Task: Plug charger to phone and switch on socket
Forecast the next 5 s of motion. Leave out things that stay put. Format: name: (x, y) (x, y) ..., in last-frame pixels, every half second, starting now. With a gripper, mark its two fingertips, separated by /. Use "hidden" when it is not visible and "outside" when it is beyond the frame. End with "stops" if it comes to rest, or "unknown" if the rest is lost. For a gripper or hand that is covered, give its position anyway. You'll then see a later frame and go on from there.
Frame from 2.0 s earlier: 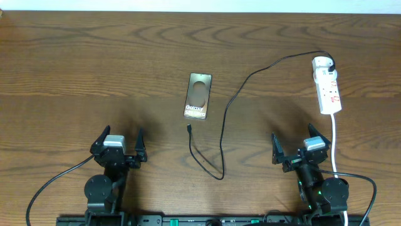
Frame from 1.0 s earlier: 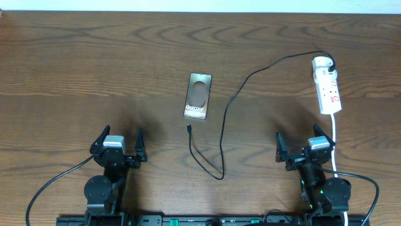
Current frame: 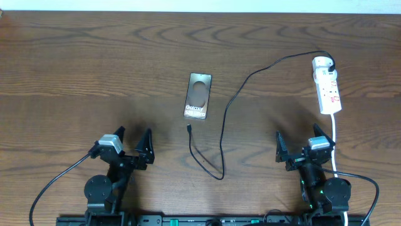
Galaxy smartphone: (198, 96) (198, 96) (198, 96) (198, 96) (197, 96) (196, 96) (194, 96) (193, 97) (192, 98) (186, 99) (185, 98)
robot's left gripper: (123, 128)/(148, 130) (129, 110)/(155, 111) (178, 85)/(202, 95) (187, 90)/(208, 100) (188, 91)/(209, 100) (185, 91)/(206, 100) (184, 93)/(205, 102) (184, 94)/(202, 102) (183, 95)/(202, 103) (187, 91)/(200, 95) (173, 95)/(196, 109)

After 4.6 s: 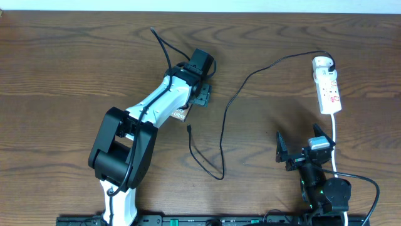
Galaxy smartphone: (186, 99) (185, 98) (184, 98) (185, 97) (186, 96) (185, 96) (183, 95) (183, 87) (183, 87) (183, 88) (186, 91)
robot's left gripper: (183, 91)/(202, 97) (169, 94)/(193, 107) (166, 102)/(190, 115) (170, 106)/(191, 116) (173, 105)/(191, 113) (171, 105)/(190, 111) (170, 107)/(190, 111) (170, 100)/(191, 100) (169, 100)/(190, 101) (169, 102)/(190, 103) (174, 105)/(195, 105)
robot's right gripper: (278, 133)/(312, 126) (278, 133)/(312, 126) (278, 133)/(312, 126) (278, 133)/(312, 126) (278, 133)/(312, 126) (278, 133)/(312, 126) (278, 133)/(312, 126) (278, 133)/(312, 126) (281, 132)/(315, 126) (284, 129)/(313, 128) (269, 135)/(286, 134)

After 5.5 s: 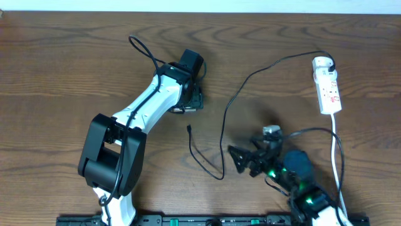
Galaxy smartphone: (186, 92) (186, 92) (186, 93) (186, 92) (193, 79) (200, 67) (189, 74) (181, 71) (181, 72) (182, 74) (180, 76)
robot's left gripper: (175, 104)/(196, 103) (178, 106)/(198, 99) (183, 107)/(202, 97) (188, 105)/(205, 93) (153, 80)/(172, 67) (176, 90)/(186, 80) (179, 85)/(185, 74) (179, 75)/(180, 71) (179, 75)/(180, 70) (180, 75)/(181, 72) (178, 73)/(178, 73)
robot's right gripper: (229, 147)/(249, 139) (208, 122)/(226, 120) (193, 116)/(208, 116) (197, 103)/(198, 103) (213, 84)/(213, 84) (219, 76)/(219, 76) (203, 84)/(203, 84) (198, 86)/(198, 86) (195, 92)/(195, 92) (192, 96)/(192, 96) (201, 92)/(205, 92)

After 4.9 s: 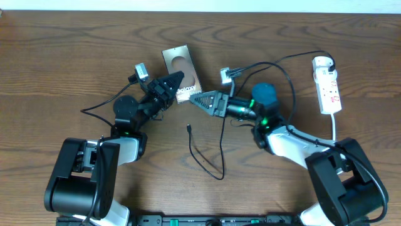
Galaxy smartphone: (182, 74) (174, 84) (180, 75) (180, 75) (178, 75) (173, 75) (168, 75) (168, 75) (163, 74) stops
robot's left gripper: (181, 74)/(181, 73) (172, 83)/(172, 82) (177, 73)/(177, 72) (178, 74)/(177, 73) (177, 74)/(177, 73) (170, 74)/(169, 73) (166, 73)/(165, 72) (166, 73)/(166, 73) (164, 73)/(164, 73) (160, 73)/(159, 73) (161, 74)/(160, 73)
robot's right gripper: (192, 97)/(196, 98) (217, 100)/(225, 104) (226, 115)/(242, 117) (229, 121)/(249, 121) (202, 127)/(221, 120) (183, 129)/(200, 118) (185, 141)/(198, 132) (186, 137)/(198, 130) (179, 124)/(192, 119) (181, 137)/(192, 132) (186, 134)/(190, 132)

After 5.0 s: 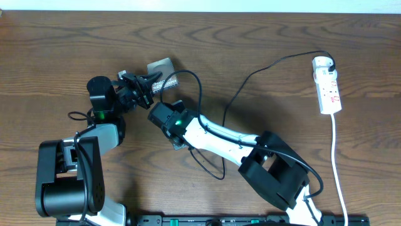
Galaxy smartphone: (163, 75) (163, 76) (168, 81) (184, 86) (190, 87) (197, 85) (193, 85) stops
black charger cable: (235, 96) (234, 95) (230, 93) (227, 92) (226, 94) (226, 95) stops
robot's left gripper: (161, 74)/(160, 73) (161, 74)/(160, 73) (162, 79)/(162, 79) (182, 85)/(182, 84) (189, 86)/(189, 85) (195, 84)/(195, 83) (192, 83)/(192, 82) stops
robot's right gripper: (186, 134)/(190, 132) (190, 134)/(190, 134) (202, 106)/(202, 106) (221, 115)/(221, 115) (217, 128)/(217, 128) (216, 128)/(216, 128) (222, 120)/(222, 120) (213, 125)/(213, 125) (208, 120)/(208, 120) (203, 114)/(203, 114) (202, 113)/(202, 113)

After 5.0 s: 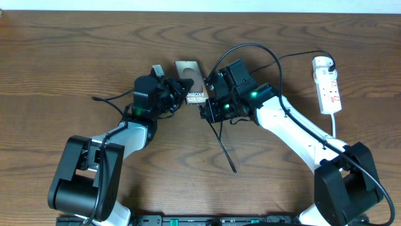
Galaxy smartphone: (192, 82) (192, 81) (195, 80) (196, 80) (200, 82) (195, 89) (200, 84) (198, 91) (194, 94) stops
robot's left gripper: (191, 82)/(192, 81) (192, 80)/(192, 79) (195, 80)/(195, 80) (197, 80)/(198, 80) (200, 82)/(200, 82) (194, 88)/(195, 88) (199, 83)/(200, 82) (195, 91)/(197, 89) (186, 97)/(202, 84) (165, 100)/(180, 83) (147, 95)/(168, 82)
robot's right gripper: (202, 113)/(202, 113) (202, 112)/(202, 112) (201, 113)/(201, 113) (202, 113)/(202, 113) (200, 113)/(213, 112) (224, 108)/(250, 103) (241, 108)/(269, 105) (241, 109)/(270, 105) (241, 109)/(271, 105) (274, 99)/(307, 102) (331, 95)/(331, 95)

